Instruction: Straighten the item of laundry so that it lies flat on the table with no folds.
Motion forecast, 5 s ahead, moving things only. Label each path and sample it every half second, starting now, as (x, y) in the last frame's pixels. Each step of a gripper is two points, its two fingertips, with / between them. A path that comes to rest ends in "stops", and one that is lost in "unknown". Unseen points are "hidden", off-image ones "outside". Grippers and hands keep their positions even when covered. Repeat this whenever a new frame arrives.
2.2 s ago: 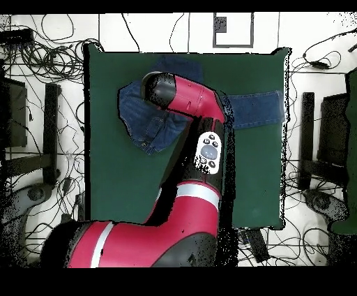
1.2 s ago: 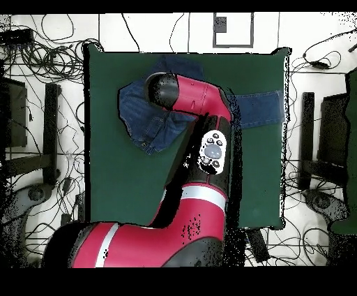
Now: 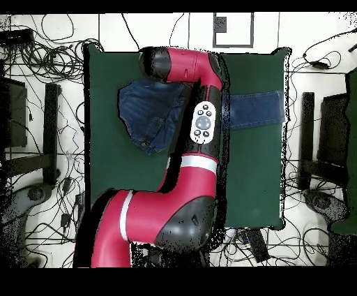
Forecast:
gripper: (177, 55)/(177, 55) (174, 53)/(174, 53) (180, 44)/(180, 44) (183, 35)/(183, 35) (182, 33)/(182, 33) (177, 42)/(177, 42) (179, 54)/(179, 54) (191, 60)/(191, 60) (197, 65)/(197, 65) (196, 74)/(196, 74) (196, 87)/(196, 87)

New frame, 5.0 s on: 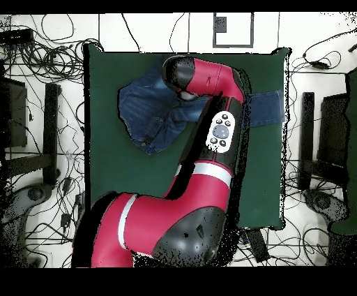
gripper: (196, 85)/(196, 85) (195, 95)/(195, 95) (192, 94)/(192, 94) (189, 94)/(189, 94) (187, 94)/(187, 94) (190, 93)/(190, 93) (192, 93)/(192, 93) (190, 94)/(190, 94) (183, 82)/(183, 82) (180, 74)/(180, 74) (179, 72)/(179, 72)

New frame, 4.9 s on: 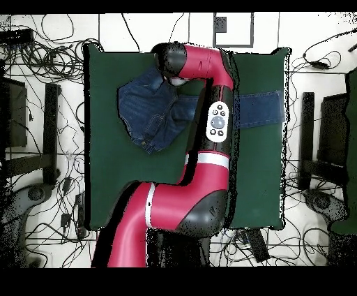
gripper: (179, 72)/(179, 72) (181, 72)/(181, 72) (196, 79)/(196, 79) (205, 69)/(205, 69) (205, 73)/(205, 73) (201, 82)/(201, 82) (198, 98)/(198, 98) (193, 104)/(193, 104) (184, 103)/(184, 103) (177, 102)/(177, 102) (174, 101)/(174, 101)

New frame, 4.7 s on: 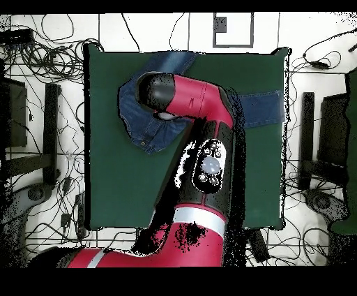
gripper: (175, 101)/(175, 101) (166, 102)/(178, 101) (166, 104)/(178, 103) (165, 107)/(177, 106) (164, 113)/(175, 112) (158, 114)/(169, 113) (148, 113)/(160, 113) (149, 112)/(160, 113) (153, 109)/(165, 110) stops

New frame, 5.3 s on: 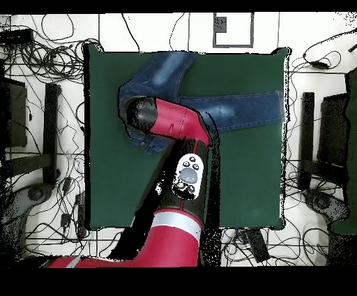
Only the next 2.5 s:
gripper: (156, 108)/(167, 109) (156, 105)/(168, 106) (157, 98)/(169, 98) (158, 102)/(169, 103) stops

